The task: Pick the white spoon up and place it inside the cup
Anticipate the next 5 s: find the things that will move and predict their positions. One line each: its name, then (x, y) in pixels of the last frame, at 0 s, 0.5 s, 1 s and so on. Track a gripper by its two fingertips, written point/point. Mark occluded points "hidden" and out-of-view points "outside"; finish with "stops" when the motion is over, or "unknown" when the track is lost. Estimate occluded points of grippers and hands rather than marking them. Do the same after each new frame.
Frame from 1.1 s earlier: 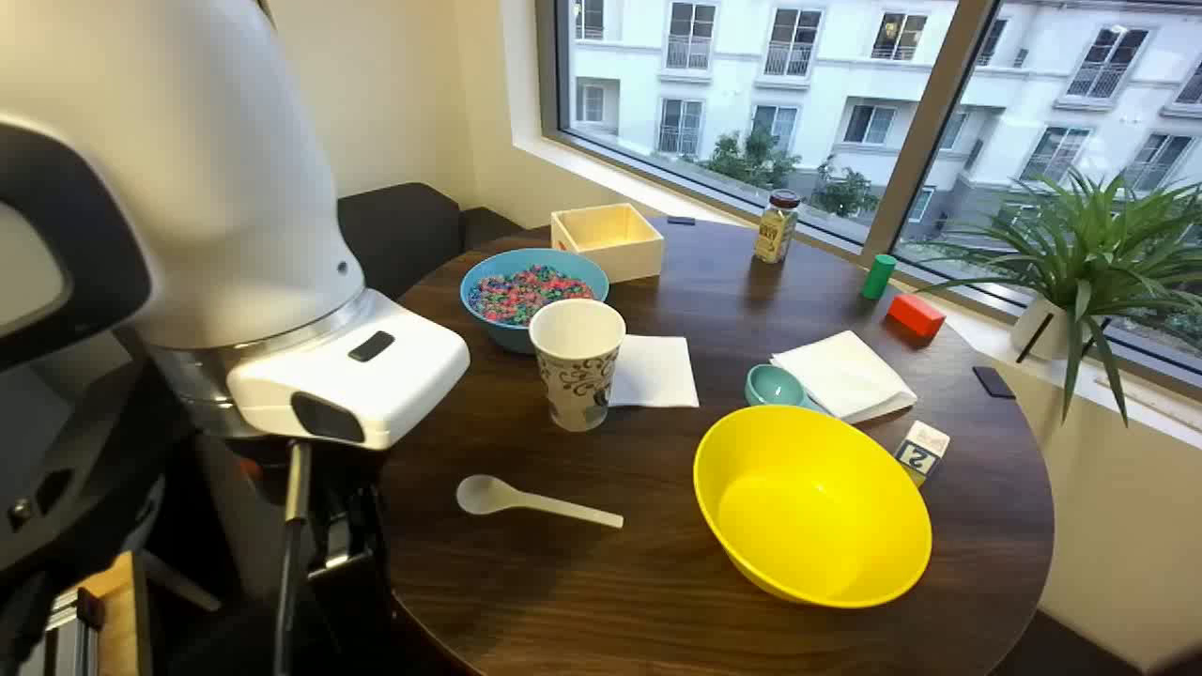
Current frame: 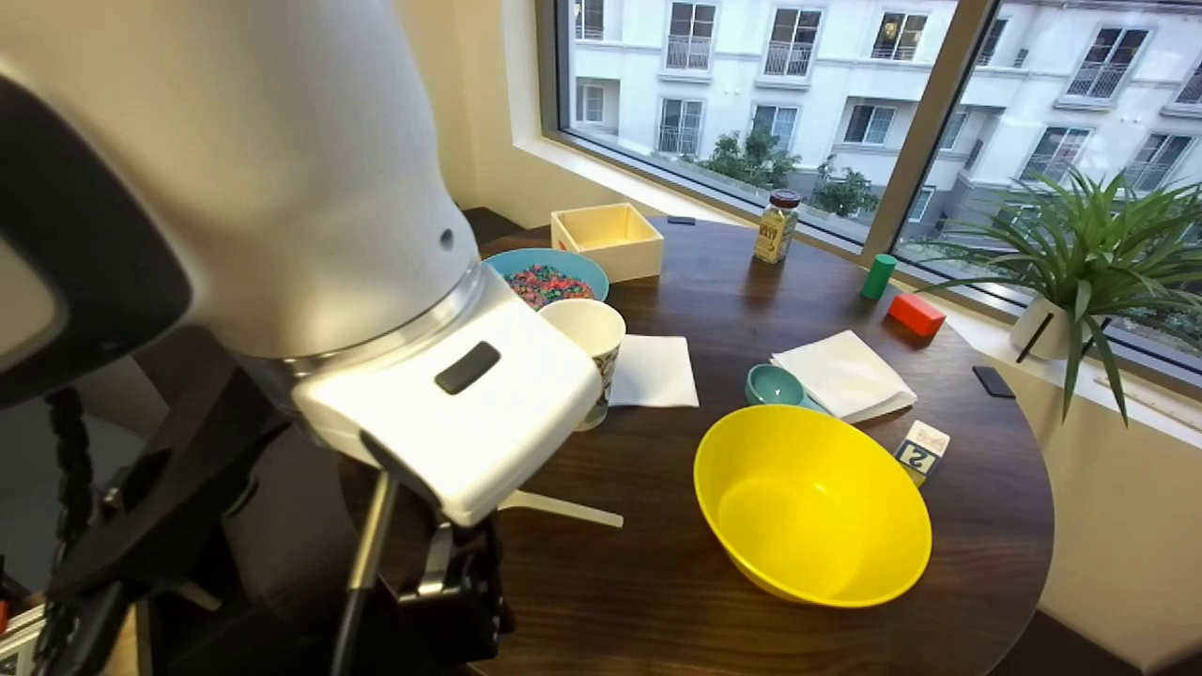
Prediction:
white plastic spoon: (528, 501) (528, 501) (528, 501) (528, 501) (528, 501) (524, 503) (532, 496) (548, 473) (565, 392) (584, 315) (592, 297)
gripper: (498, 623)/(503, 493) (564, 607)/(574, 488) (590, 591)/(598, 485) (591, 566)/(599, 470) (599, 539)/(603, 493) (600, 523)/(602, 511) (610, 515)/(611, 502) (641, 475)/(641, 462) (660, 364)/(658, 354) (662, 259)/(658, 253) (671, 227)/(667, 222)

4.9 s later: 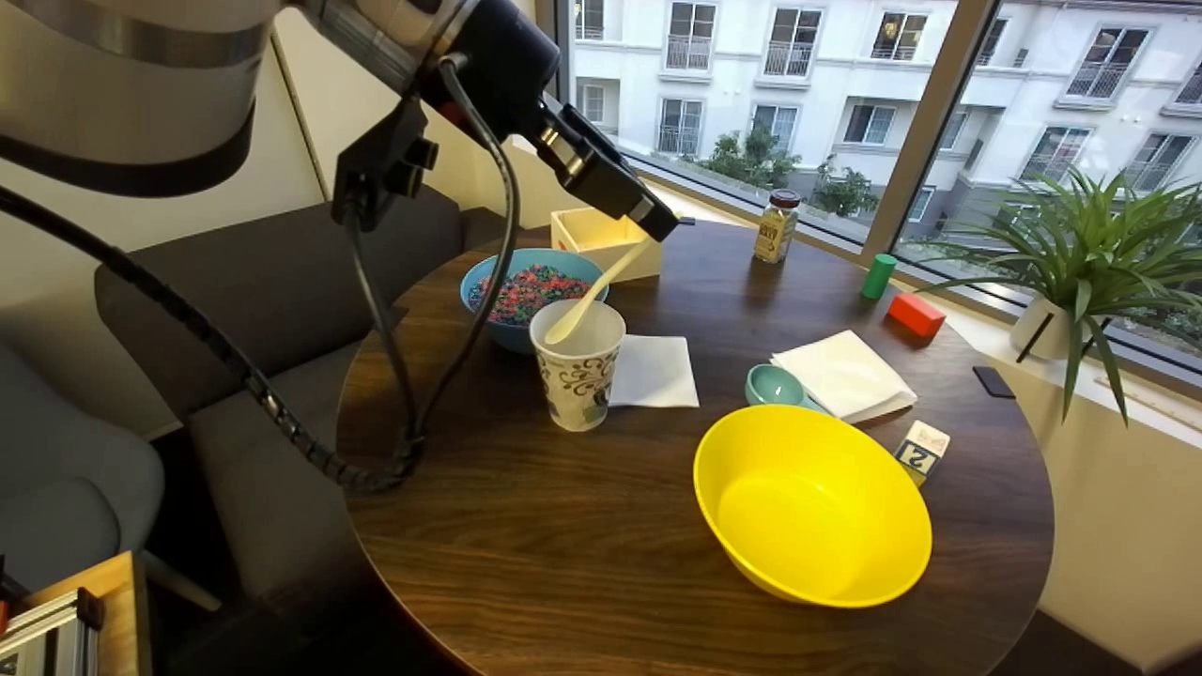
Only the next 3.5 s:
white plastic spoon: (592, 297) (597, 299) (603, 318) (596, 355) (570, 368) stops
gripper: (669, 228)/(665, 223) (666, 235)/(662, 230) (667, 246)/(664, 241) (673, 261)/(658, 240) (665, 260)/(639, 223) (646, 276)/(621, 228) (600, 289)/(579, 228) (584, 300)/(567, 233)

